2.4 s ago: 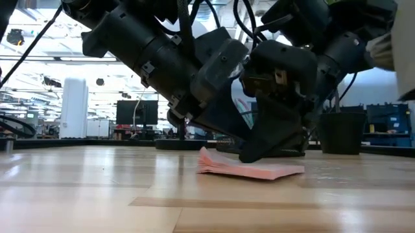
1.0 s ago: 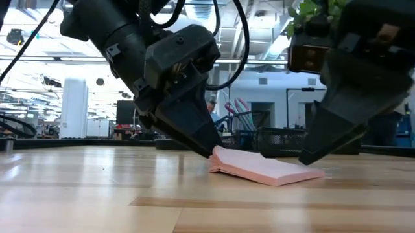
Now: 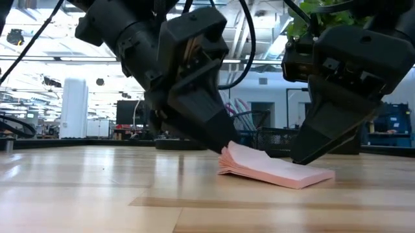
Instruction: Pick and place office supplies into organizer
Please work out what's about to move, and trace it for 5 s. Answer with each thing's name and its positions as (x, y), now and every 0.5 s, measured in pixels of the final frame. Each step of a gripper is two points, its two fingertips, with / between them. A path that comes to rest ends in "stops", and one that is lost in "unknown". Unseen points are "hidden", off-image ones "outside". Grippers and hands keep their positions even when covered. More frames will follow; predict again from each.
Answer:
pink sticky note pad: (275, 168) (276, 169) (298, 173) (315, 176) (323, 177) (329, 175) (340, 173) (340, 174) (337, 176) (337, 177) (341, 176)
robot's left gripper: (226, 151)/(236, 143) (234, 145)/(245, 135) (242, 171)/(254, 161) (259, 183)/(272, 174) (260, 183)/(260, 183) (280, 163)/(280, 163) (293, 149)/(293, 149) (293, 148)/(293, 148) (302, 138)/(302, 138) (309, 123)/(309, 123) (304, 139)/(304, 139)
robot's right gripper: (292, 166)/(294, 171) (292, 166)/(294, 171) (292, 167)/(295, 171) (291, 167)/(294, 171) (287, 163)/(291, 167) (335, 106)/(334, 118) (365, 172)/(365, 177) (323, 161)/(326, 164) (332, 175)/(331, 179) (330, 176)/(325, 183) (331, 175)/(326, 183)

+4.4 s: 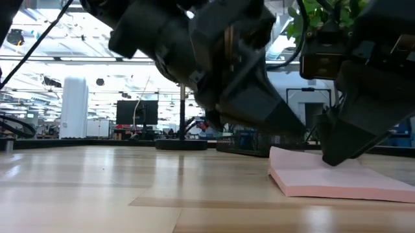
pink sticky note pad: (337, 177) (337, 177) (355, 174) (322, 160) (293, 128) (274, 89) (269, 130) (266, 144) stops
robot's left gripper: (304, 133)/(304, 133) (305, 130)/(305, 130) (320, 189)/(320, 189) (319, 185)/(319, 185) (252, 109)/(252, 109) (199, 61)/(199, 61) (194, 57)/(194, 57) (183, 57)/(183, 57) outside (57, 27)/(57, 27) outside
robot's right gripper: (328, 175)/(324, 182) (333, 175)/(327, 184) (333, 173)/(327, 183) (328, 171)/(325, 176) (261, 111)/(262, 112) (274, 83)/(276, 84) (265, 122)/(271, 124) (263, 113)/(274, 117) (330, 12)/(330, 26) outside/(366, 5) outside

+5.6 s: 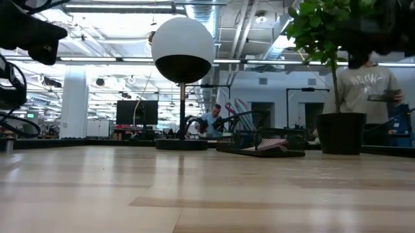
robot's left gripper: (64, 32)/(64, 32) (73, 37)/(73, 37) (72, 61)/(72, 61) stops
robot's right gripper: (334, 25)/(326, 35) (329, 43)/(324, 51) stops

